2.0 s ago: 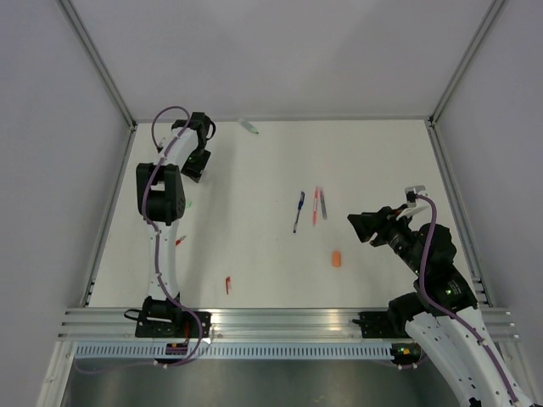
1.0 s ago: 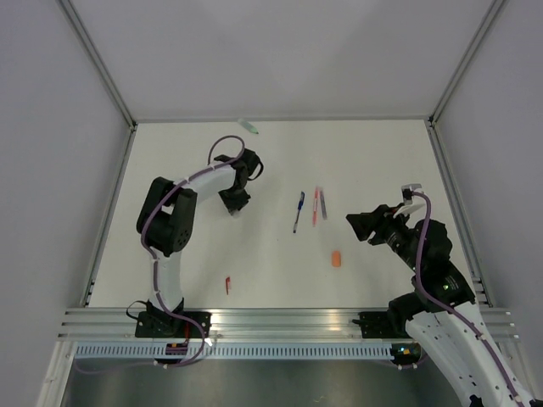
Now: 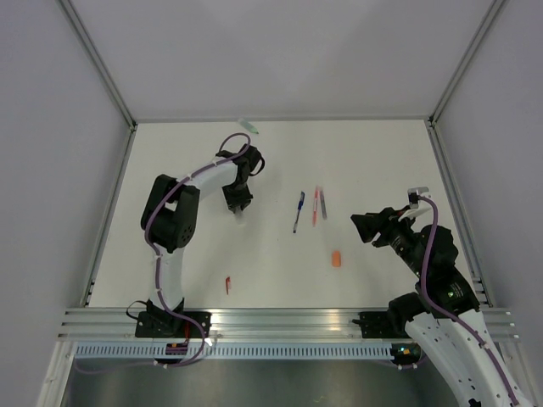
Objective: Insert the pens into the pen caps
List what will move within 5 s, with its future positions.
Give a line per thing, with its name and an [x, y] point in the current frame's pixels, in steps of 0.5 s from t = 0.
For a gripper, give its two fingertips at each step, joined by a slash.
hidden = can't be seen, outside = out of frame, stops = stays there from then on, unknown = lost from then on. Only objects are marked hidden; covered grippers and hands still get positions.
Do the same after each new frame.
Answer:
orange highlighter with translucent body: [238, 212] [238, 216] [264, 210] [270, 210] [271, 209] [270, 209] [275, 207] hidden hidden hidden [312, 231]
orange highlighter cap: [336, 259] [336, 259] [336, 259] [336, 259] [336, 259] [336, 259] [336, 259] [336, 259] [336, 259] [319, 262] [307, 265]
robot's left gripper: [234, 212]/[240, 210] [236, 218]/[241, 216] [262, 211]/[267, 210] [268, 213]/[273, 211] [269, 212]/[273, 210] [269, 211]/[273, 209] [260, 206]/[279, 199] [280, 235]/[299, 239] [267, 240]/[287, 249] [257, 237]/[279, 247] [262, 238]/[281, 249]
robot's right gripper: [352, 215]/[365, 213] [329, 217]/[341, 213] [288, 219]/[301, 213] [270, 216]/[285, 211] [267, 216]/[278, 212] [268, 216]/[271, 215] [274, 216]/[274, 216] [334, 219]/[334, 219] [348, 247]/[348, 247] [319, 253]/[319, 253] [302, 250]/[302, 250]

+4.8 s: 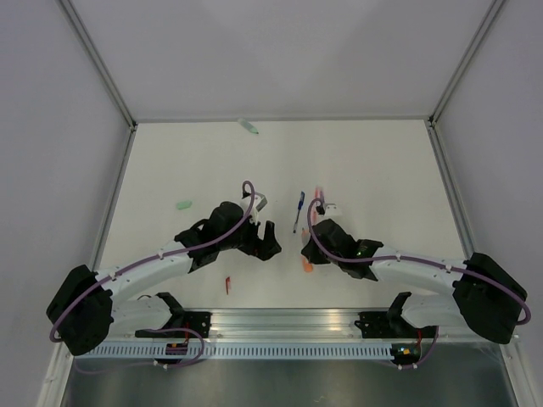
orange highlighter with translucent body: [305, 242] [332, 213] [372, 202] [390, 211] [393, 216] [392, 217] [391, 218] [391, 220] [391, 220] [378, 213] [349, 211]
orange highlighter cap: [307, 265] [307, 265] [307, 265] hidden hidden hidden hidden hidden hidden [308, 265] [304, 240]
robot's left gripper: [259, 237]/[280, 248] [278, 235]/[294, 250] [309, 224]/[302, 248] [318, 258]/[304, 272] [317, 260]/[306, 271] [314, 263]/[305, 271] [314, 261]/[307, 268] [314, 261]/[307, 268] [313, 262]/[308, 268] [313, 264]/[310, 268] [306, 235]/[306, 241]
robot's right gripper: [306, 251]/[306, 251] [349, 197]/[349, 197] [367, 208]/[367, 208] [386, 216]/[386, 216] [388, 221]/[388, 221] [385, 222]/[385, 222] [386, 223]/[386, 223] [385, 224]/[385, 224] [385, 225]/[385, 225] [380, 220]/[380, 220] [342, 222]/[342, 222]

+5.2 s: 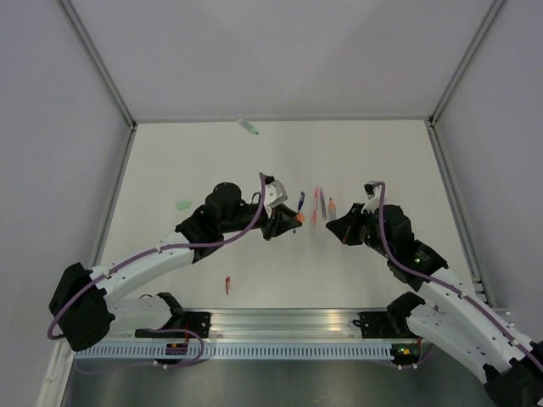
orange highlighter with translucent body: [333, 215] [295, 221] [291, 215] [287, 207] [284, 206] [283, 204] [282, 202] [285, 198] [287, 204] [284, 223] [283, 232]
orange highlighter cap: [300, 218] [285, 186] [276, 180] [274, 180] [277, 184] [280, 187] [277, 188] [281, 185] [282, 191] [278, 210] [275, 217]
robot's left gripper: [299, 215]/[301, 221] [286, 183]/[290, 185] [275, 175]/[279, 175] [273, 176]/[277, 175] [275, 179]/[279, 179] [279, 185]/[282, 185] [276, 187]/[280, 187] [273, 195]/[291, 200] [274, 191]/[290, 203] [283, 200]/[291, 219] [282, 203]/[290, 224]
robot's right gripper: [330, 224]/[330, 224] [296, 231]/[296, 231] [291, 223]/[291, 223] [287, 215]/[287, 215] [285, 215]/[285, 215] [284, 215]/[284, 215] [283, 211]/[283, 211] [283, 205]/[283, 205] [290, 211]/[290, 211] [285, 237]/[285, 237] [283, 241]/[283, 241]

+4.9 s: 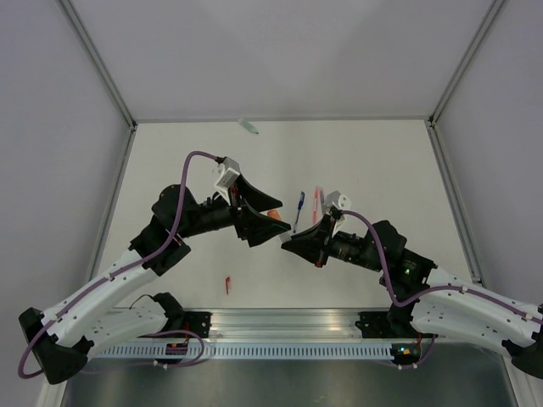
orange highlighter with translucent body: [283, 231] [283, 232] [283, 236] [281, 235] [279, 233] [278, 232] [277, 216] [298, 197] [289, 201] [287, 211] [286, 212]
orange highlighter cap: [275, 217] [276, 218] [282, 220] [280, 219] [278, 218] [275, 218] [277, 203] [299, 180] [290, 188] [288, 198] [286, 199]
robot's left gripper: [282, 203]/[290, 224] [287, 214]/[290, 221] [299, 221]/[299, 224] [294, 222]/[294, 226] [296, 224]/[295, 228] [294, 220]/[293, 224] [294, 213]/[293, 227] [274, 197]/[288, 213] [231, 211]/[256, 215] [225, 207]/[251, 210] [225, 207]/[251, 210]
robot's right gripper: [283, 242]/[283, 242] [283, 242]/[283, 242] [281, 246]/[281, 246] [282, 246]/[282, 246] [280, 246]/[280, 246] [277, 241]/[277, 241] [273, 227]/[273, 227] [291, 206]/[291, 206] [287, 212]/[287, 212] [285, 217]/[288, 218] [286, 214]/[292, 216]

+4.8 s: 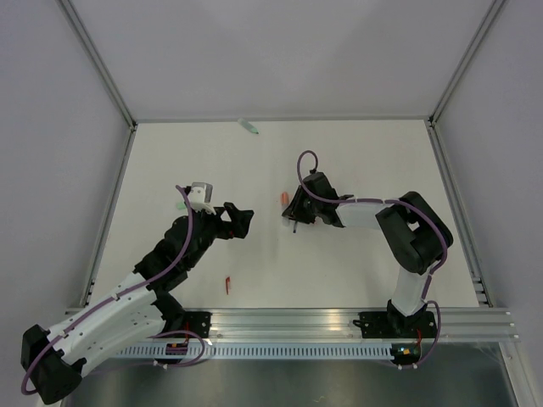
thin red pen: hidden hidden hidden [169, 249] [169, 249] [169, 249] [171, 252] [190, 250] [220, 223] [253, 213] [269, 221]
robot's left gripper: [225, 207]/[251, 210] [224, 206]/[250, 210] [216, 206]/[244, 204] [172, 207]/[192, 190] [177, 217]/[198, 221] [170, 238]/[184, 246] [173, 244]/[178, 247] [192, 247]/[192, 247] [222, 202]/[222, 202] [259, 208]/[259, 208] [270, 215]/[270, 215]
robot's right gripper: [285, 214]/[290, 216] [291, 210]/[296, 212] [298, 212]/[304, 212] [293, 219]/[298, 219] [293, 219]/[298, 219] [293, 220]/[298, 219] [293, 220]/[298, 220] [293, 220]/[298, 220] [274, 235]/[282, 228] [265, 242]/[272, 232] [266, 240]/[269, 234]

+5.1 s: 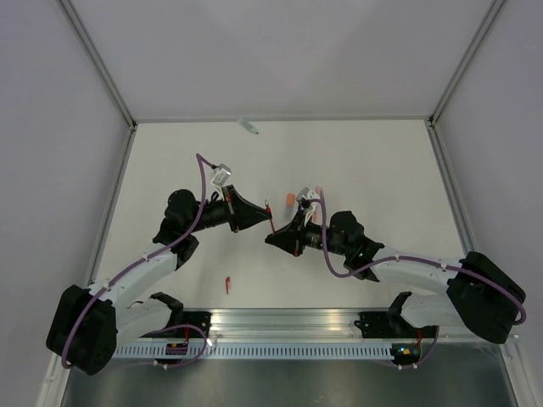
thin red pen: [271, 221] [285, 208] [299, 206] [301, 206] [301, 207] [301, 207] [301, 207] [294, 210] [284, 214] [275, 224] [270, 229]
small red pen cap: [228, 285] [228, 285] [228, 285] [228, 285] [227, 286] [226, 286] [226, 283] [243, 258] [259, 204] [255, 199] [257, 199]
robot's left gripper: [271, 213]/[271, 213] [271, 202]/[278, 204] [231, 247]/[241, 245] [220, 282]/[231, 279] [220, 286]/[230, 284] [221, 285]/[228, 284] [226, 282]/[227, 282] [245, 257]/[246, 257] [259, 200]/[260, 200] [253, 193]/[254, 194] [256, 196]/[257, 196]
robot's right gripper: [267, 238]/[267, 238] [277, 226]/[277, 226] [294, 222]/[294, 222] [295, 223]/[295, 223] [296, 224]/[296, 224] [296, 224]/[296, 224] [296, 223]/[296, 223] [289, 227]/[289, 227] [277, 232]/[277, 232] [270, 245]/[270, 245] [268, 248]/[268, 248]

